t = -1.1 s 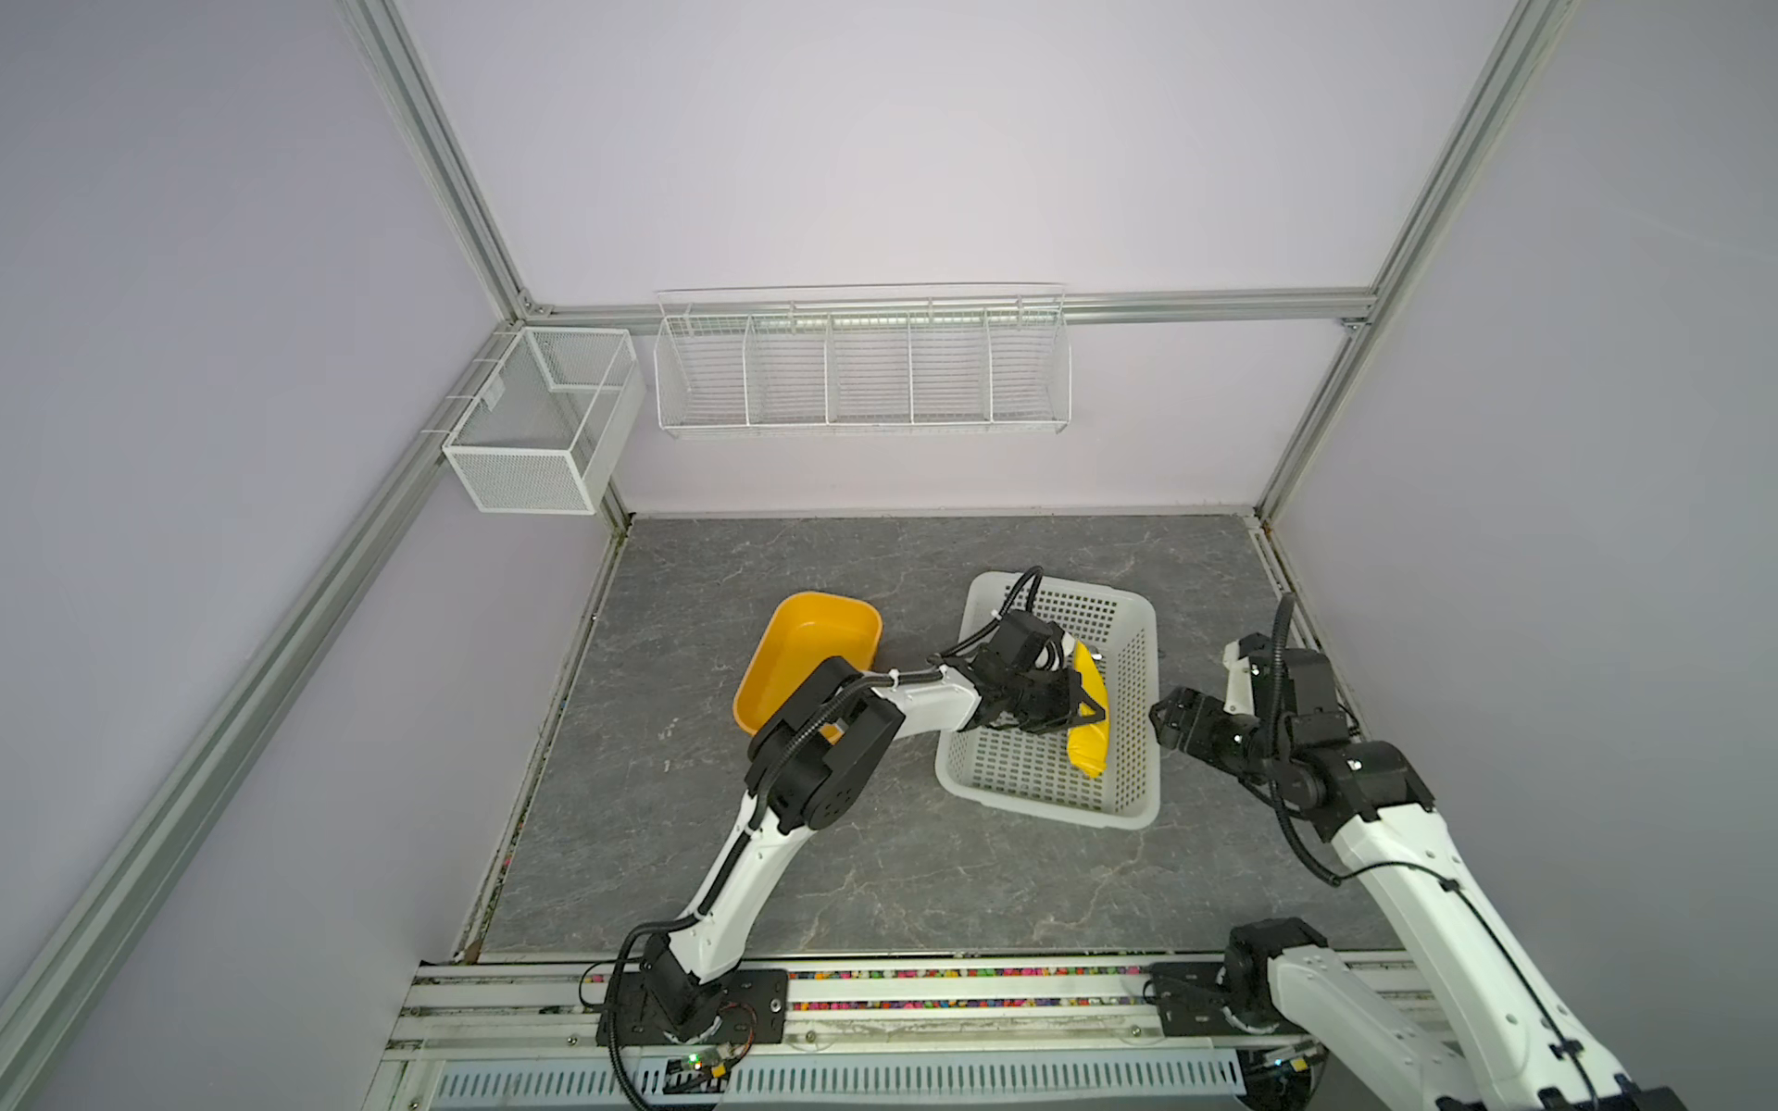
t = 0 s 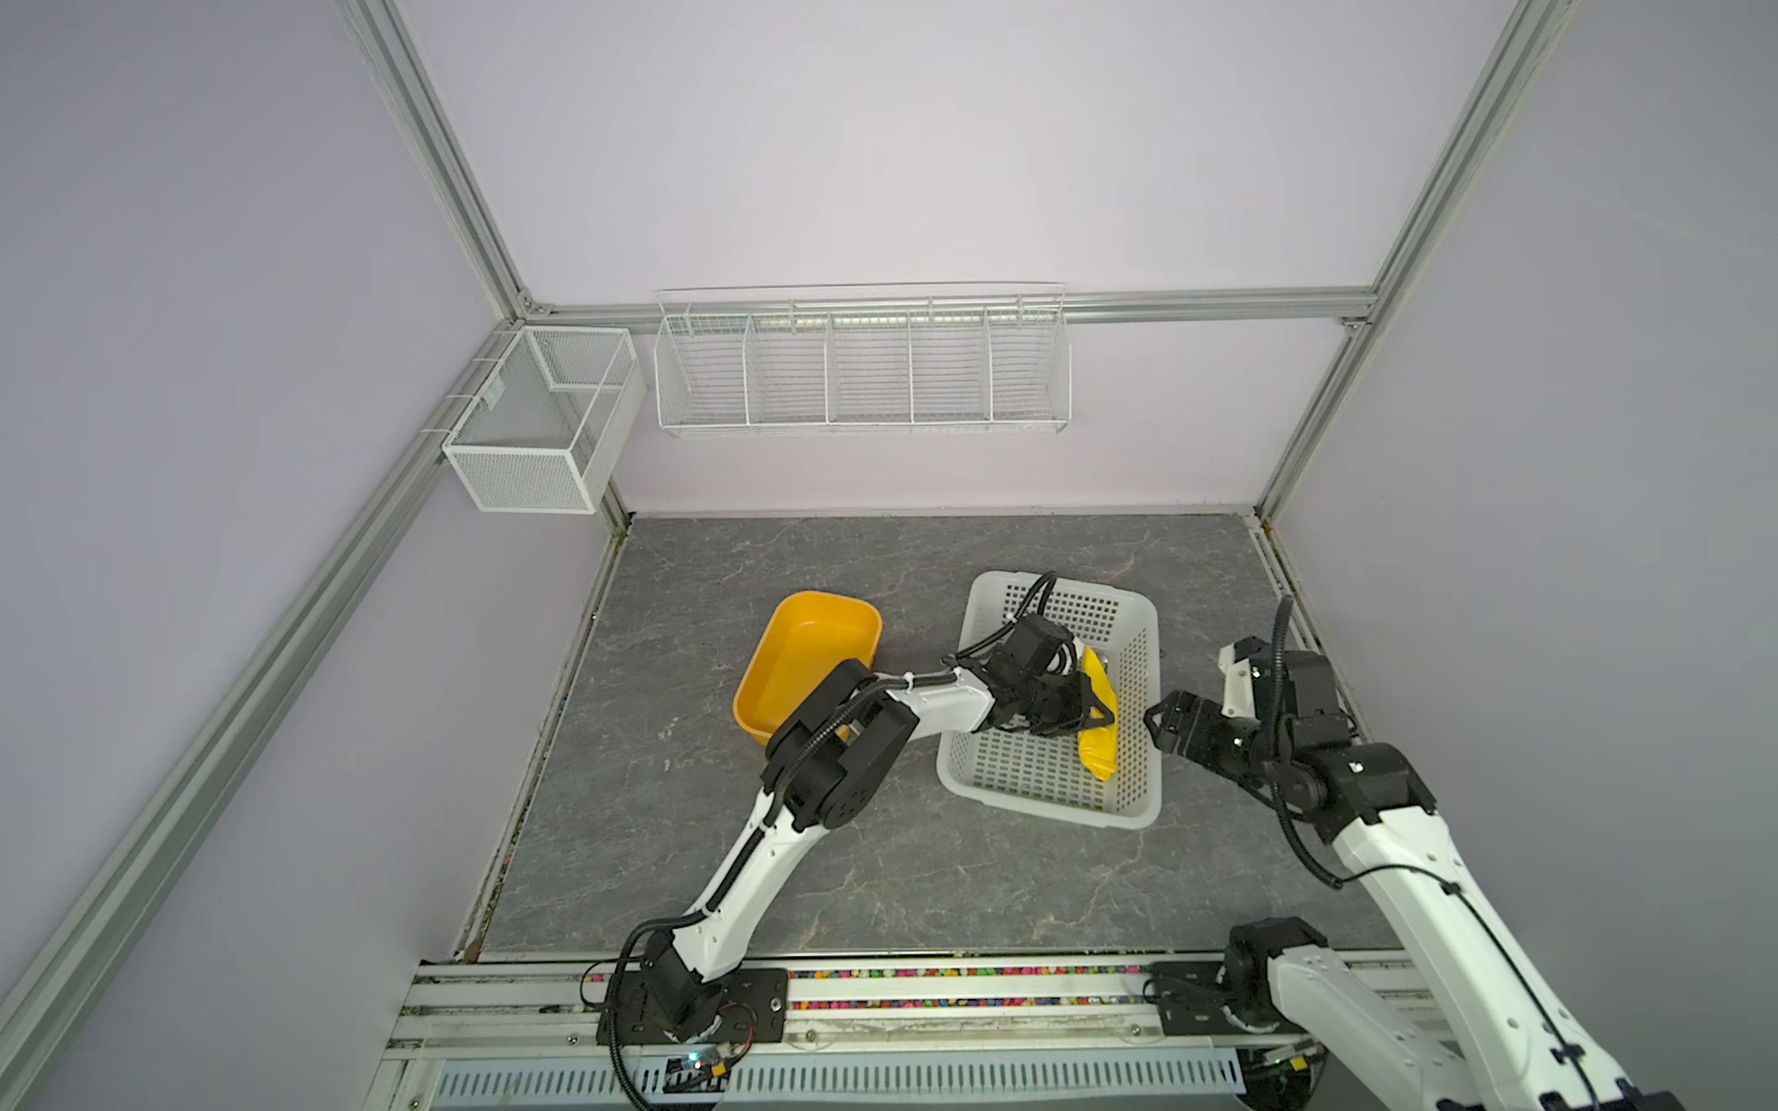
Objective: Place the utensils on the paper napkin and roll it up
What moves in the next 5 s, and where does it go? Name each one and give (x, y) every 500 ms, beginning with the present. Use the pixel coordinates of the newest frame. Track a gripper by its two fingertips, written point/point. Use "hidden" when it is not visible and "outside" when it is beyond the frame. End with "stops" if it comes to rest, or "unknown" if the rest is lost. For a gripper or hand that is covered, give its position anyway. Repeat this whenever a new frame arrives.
rolled yellow napkin with utensils: (1095, 714) (1093, 714) (1090, 713) (1087, 712) (1084, 711) (1086, 711) (1089, 711) (1089, 711) (1082, 709) (1050, 697) (1050, 697)
left gripper: (1114, 722)/(1108, 711) (1117, 715)/(1110, 699) (1110, 713)/(1102, 694) (1095, 718)/(1088, 700) (1081, 722)/(1075, 706) (1081, 725)/(1075, 708) (1081, 716)/(1075, 697) (1022, 690)/(1023, 659) (850, 687)/(844, 651) (730, 691)/(719, 657) (721, 688)/(707, 656)
right gripper: (1145, 717)/(1153, 742) (1148, 714)/(1156, 739) (1150, 711)/(1159, 736) (1150, 711)/(1159, 736) (1150, 711)/(1159, 736) (1150, 711)/(1158, 736) (1158, 703)/(1163, 729) (1181, 679)/(1177, 708) (1097, 659)/(1112, 681) (1065, 633)/(1083, 654) (1147, 645)/(1147, 675)

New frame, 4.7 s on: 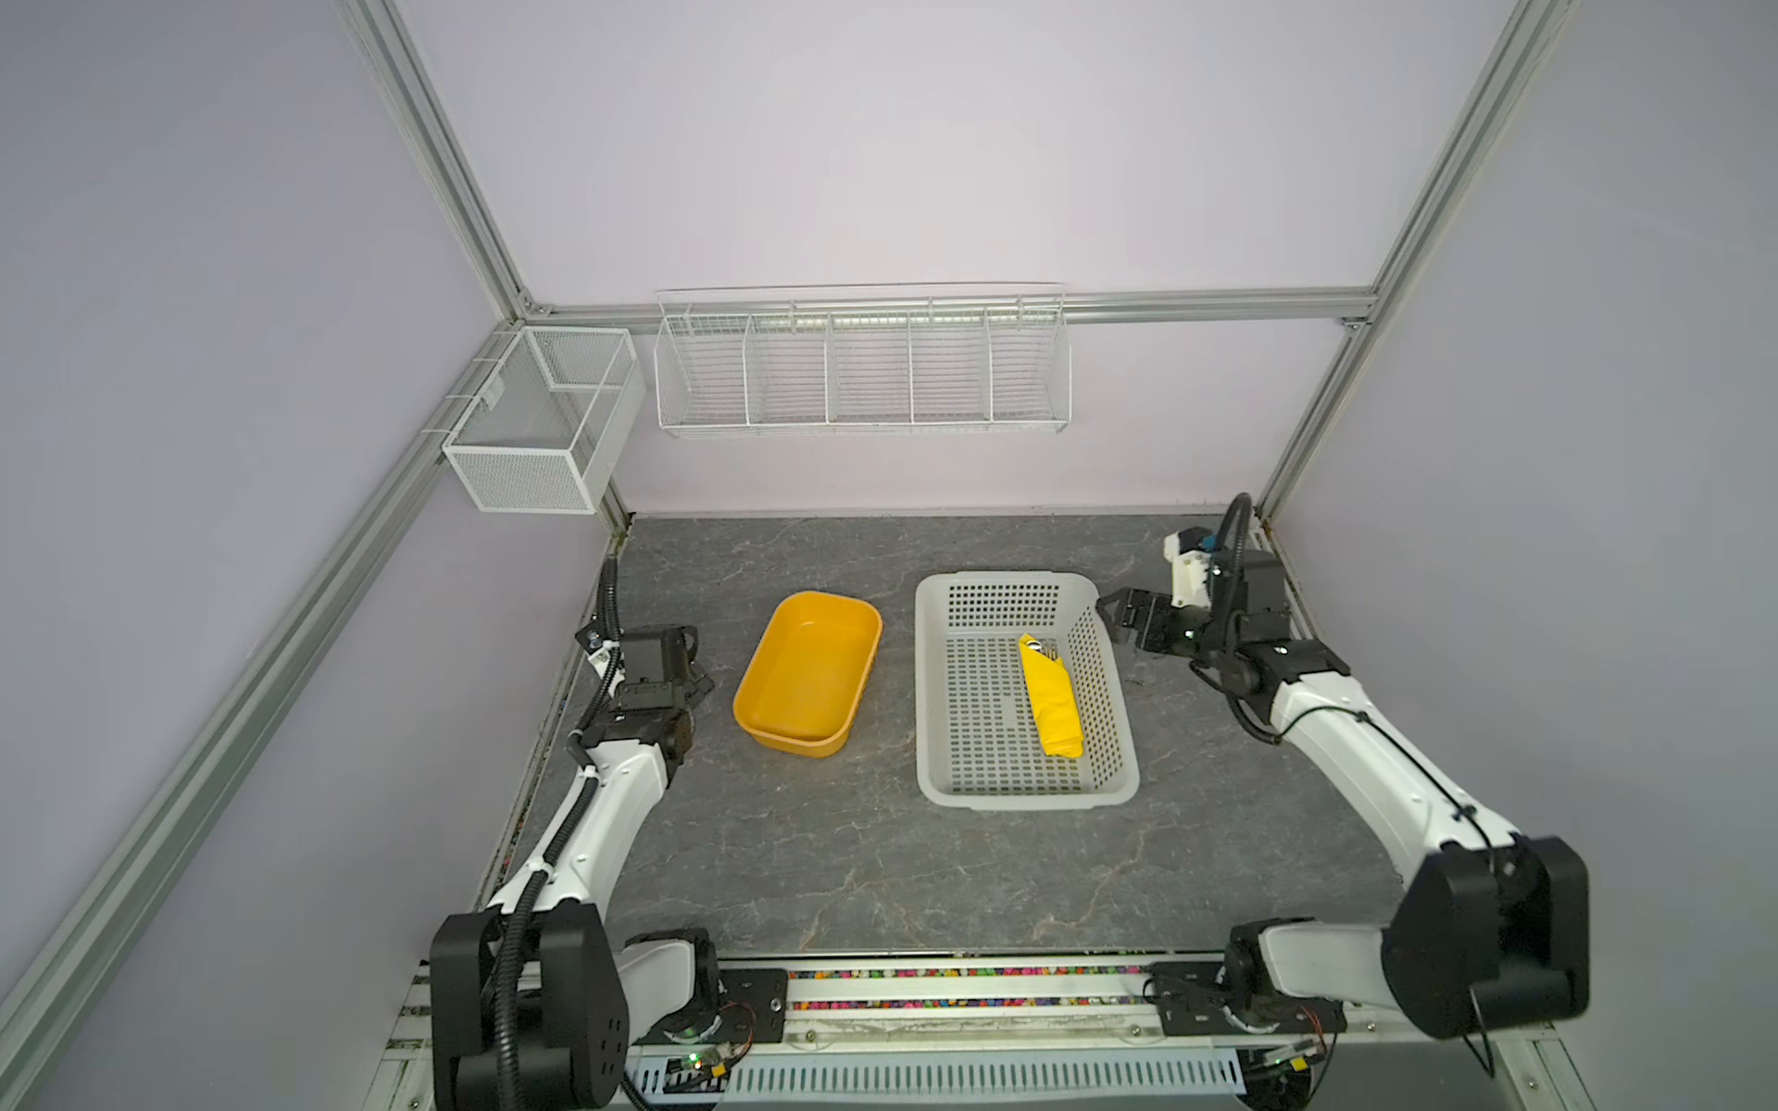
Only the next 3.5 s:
left gripper: (714, 686)/(700, 653) (725, 689)/(711, 658) (750, 705)/(731, 661) (747, 697)/(725, 647) (747, 697)/(725, 647) (758, 700)/(747, 664) (754, 699)/(738, 655) (750, 697)/(728, 647)
right gripper: (1097, 603)/(1108, 630) (1172, 667)/(1167, 697) stops

